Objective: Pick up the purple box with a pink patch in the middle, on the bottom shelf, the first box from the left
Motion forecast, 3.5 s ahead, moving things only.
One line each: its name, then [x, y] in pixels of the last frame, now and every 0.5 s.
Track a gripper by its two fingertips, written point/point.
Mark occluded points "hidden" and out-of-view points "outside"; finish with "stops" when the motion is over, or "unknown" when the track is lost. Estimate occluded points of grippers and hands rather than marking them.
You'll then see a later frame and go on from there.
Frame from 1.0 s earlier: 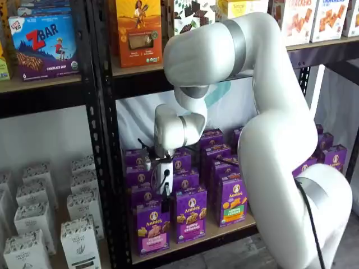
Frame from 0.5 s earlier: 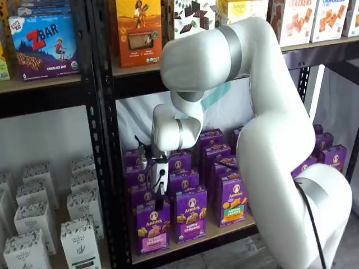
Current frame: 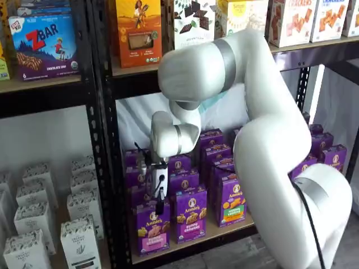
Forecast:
robot gripper: [159, 215]/[156, 204] [159, 220]/[156, 210] [158, 224]/[155, 213] [157, 226]/[154, 217] [156, 226]/[154, 218] stops

